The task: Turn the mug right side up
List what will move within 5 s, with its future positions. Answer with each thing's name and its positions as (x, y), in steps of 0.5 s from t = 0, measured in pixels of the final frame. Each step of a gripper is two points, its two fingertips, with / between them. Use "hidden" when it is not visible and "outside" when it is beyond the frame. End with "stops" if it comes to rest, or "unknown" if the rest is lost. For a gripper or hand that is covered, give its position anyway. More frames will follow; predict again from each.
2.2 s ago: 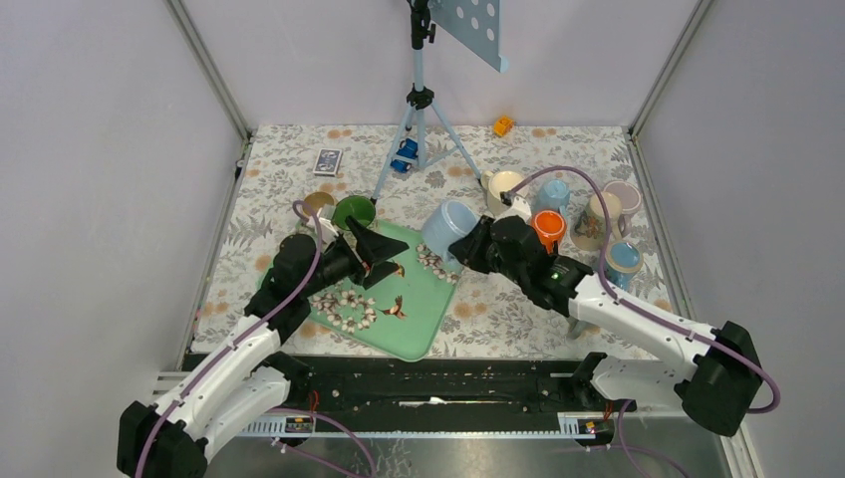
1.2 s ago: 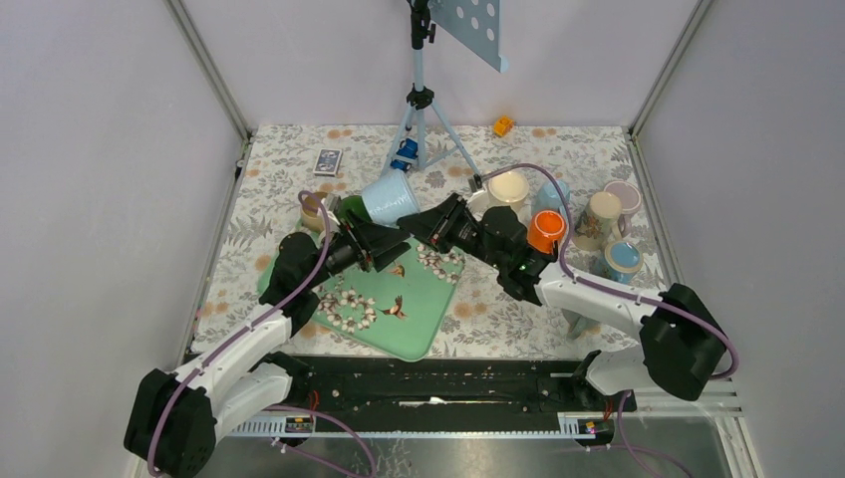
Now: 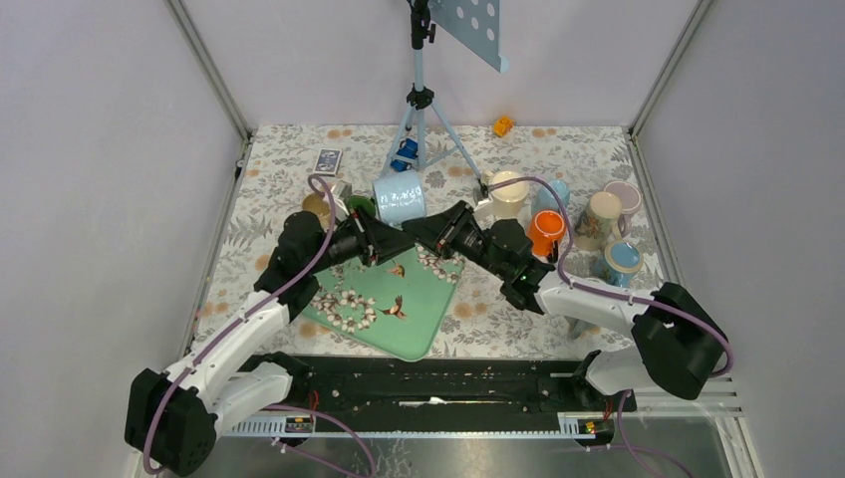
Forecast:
light blue mug: (399, 198) (403, 226) (417, 235) (415, 249) (411, 248) (401, 246) stops
robot's left gripper: (414, 240)/(416, 236) (413, 259)/(417, 255) (419, 266)/(425, 265) (417, 274)/(423, 273) (414, 271)/(421, 271) (403, 274)/(410, 274) (394, 274)/(401, 273) (383, 275)/(400, 274) (382, 266)/(400, 265) (379, 264)/(404, 262) (375, 254)/(412, 252)
robot's right gripper: (403, 224)/(404, 228) (410, 246)/(421, 259) (449, 259)/(470, 272) (477, 267)/(504, 278) (475, 270)/(504, 281) (473, 273)/(502, 283) (471, 274)/(500, 284) (472, 274)/(502, 283) (474, 277)/(504, 285) (476, 273)/(507, 282) (486, 264)/(521, 274)

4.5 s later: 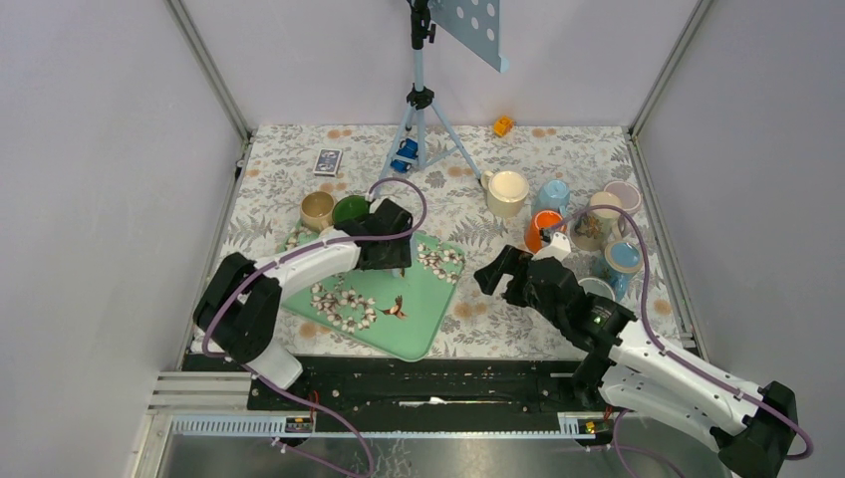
orange mug: (547, 231) (547, 231) (547, 231) (544, 232) (541, 233) (539, 234) (537, 234) hidden hidden (525, 231) (503, 214)
robot's left gripper: (379, 264)/(404, 262) (375, 254)/(412, 252) (386, 248)/(421, 250) (390, 247)/(424, 253) (390, 247)/(423, 252) (392, 247)/(425, 253) (392, 247)/(425, 253) (392, 247)/(425, 253) (393, 251)/(426, 254) (410, 268)/(437, 261) (434, 264)/(453, 249)
robot's right gripper: (477, 273)/(507, 282) (486, 264)/(521, 274) (519, 248)/(555, 262) (530, 238)/(565, 249) (521, 231)/(555, 241) (509, 235)/(543, 244) (524, 238)/(541, 245) (527, 241)/(538, 245) (530, 243)/(532, 244) (520, 246)/(523, 247) (500, 232)/(502, 233)

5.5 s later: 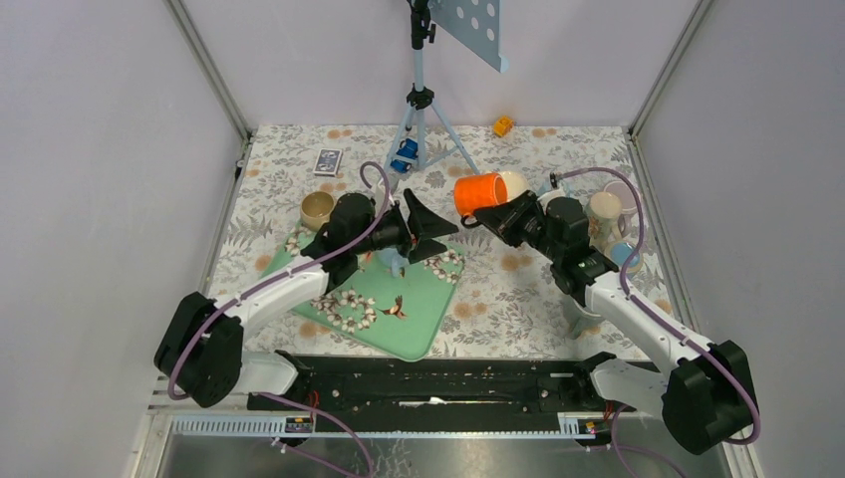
orange mug: (479, 195) (464, 187) (456, 183) (452, 181) (451, 182) (452, 185) (451, 190) (446, 198) (445, 218) (447, 242) (444, 252)
robot's left gripper: (448, 246)/(458, 228) (457, 229)/(459, 214) (460, 216)/(460, 207) (458, 214)/(458, 209) (455, 215)/(455, 211) (455, 219)/(456, 216) (451, 223)/(453, 221) (444, 230)/(447, 228) (443, 251)/(447, 250) (434, 273)/(439, 274) (431, 279)/(436, 280)
robot's right gripper: (476, 212)/(477, 214) (462, 207)/(463, 209) (454, 203)/(454, 205) (452, 202)/(452, 204) (450, 204)/(450, 205) (450, 207)/(450, 209) (448, 213)/(450, 218) (451, 215)/(462, 227) (481, 222)/(505, 236) (504, 230)/(533, 247) (505, 231)/(536, 247)

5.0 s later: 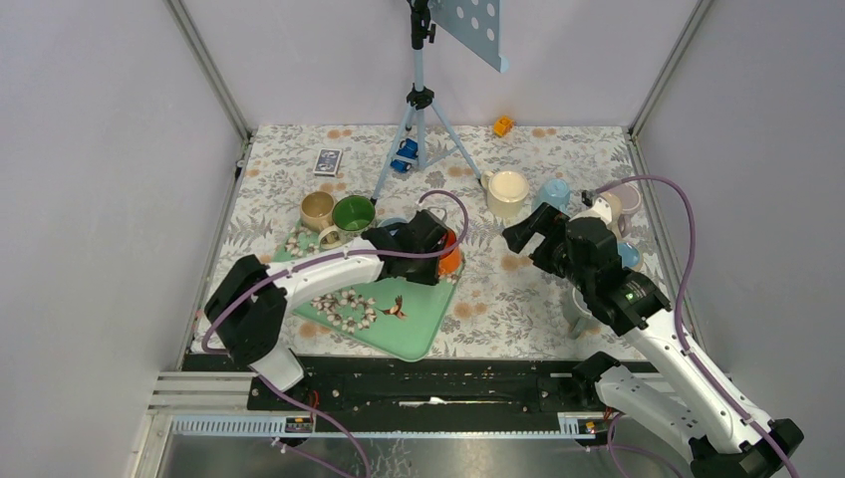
grey mug: (589, 305) (589, 305) (589, 305) (589, 305) (589, 305) (589, 305) (589, 305) (588, 305) (561, 278) (551, 266) (551, 262)
robot's left gripper: (431, 278)/(436, 279) (429, 282)/(434, 283) (427, 282)/(440, 285) (419, 272)/(454, 279) (426, 252)/(462, 259) (425, 249)/(461, 257) (422, 245)/(456, 253) (420, 244)/(454, 252) (416, 247)/(450, 255) stops
robot's right gripper: (505, 231)/(536, 247) (506, 231)/(536, 247) (503, 233)/(534, 249) (512, 238)/(547, 254) (540, 252)/(576, 272) (569, 273)/(603, 299) (577, 280)/(607, 310) (581, 284)/(608, 316) (544, 264)/(574, 287) (535, 250)/(567, 269) (534, 280)/(559, 296)

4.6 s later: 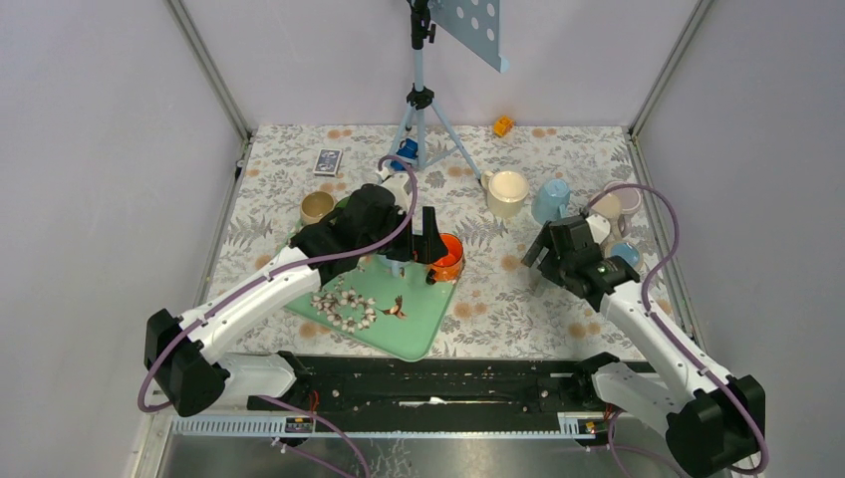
grey mug: (551, 264) (551, 261) (551, 261) (551, 261) (540, 260) (521, 269) (508, 277) (504, 277) (504, 276) (504, 279) hidden
robot's left gripper: (413, 246)/(447, 251) (413, 246)/(447, 250) (413, 248)/(447, 251) (416, 249)/(449, 252) (418, 256)/(451, 257) (431, 262)/(460, 256) (443, 266)/(469, 258) (462, 272)/(490, 276) (460, 270)/(490, 279) (472, 272)/(503, 287) (498, 276)/(522, 293)
robot's right gripper: (528, 257)/(559, 275) (536, 281)/(561, 297) (542, 282)/(558, 292) (545, 281)/(553, 286) (542, 278)/(549, 281) (525, 260)/(532, 263) (520, 258)/(527, 261) (518, 256)/(524, 260) (517, 257)/(524, 261) stops

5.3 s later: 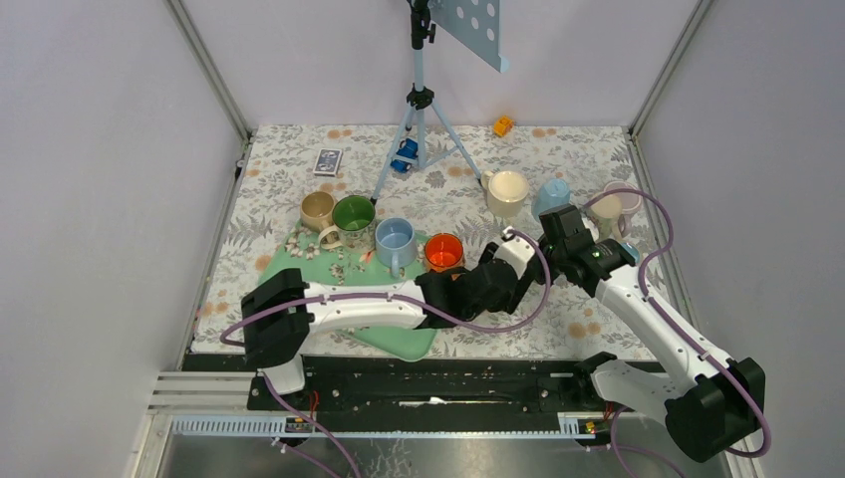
grey mug: hidden (496, 277) (496, 279) (490, 286) (470, 291) (427, 293) (374, 297) (347, 291) (330, 282) (313, 271) (302, 257)
robot's left gripper: (501, 272)/(522, 288) (505, 275)/(515, 283) (508, 278)/(514, 282) (499, 278)/(505, 282) (479, 270)/(486, 273) (426, 266)/(433, 267) (373, 272)/(380, 271) (333, 271)/(339, 267) (306, 265)/(310, 260) (296, 256)/(299, 250) (286, 238)/(288, 232)
robot's right gripper: (515, 263)/(521, 269) (513, 263)/(518, 269) (512, 262)/(518, 268) (502, 238)/(527, 265) (512, 235)/(539, 260) (514, 236)/(543, 258) (512, 236)/(543, 257) (502, 243)/(533, 259) (491, 251)/(523, 263) (489, 256)/(521, 266) (489, 260)/(522, 270)

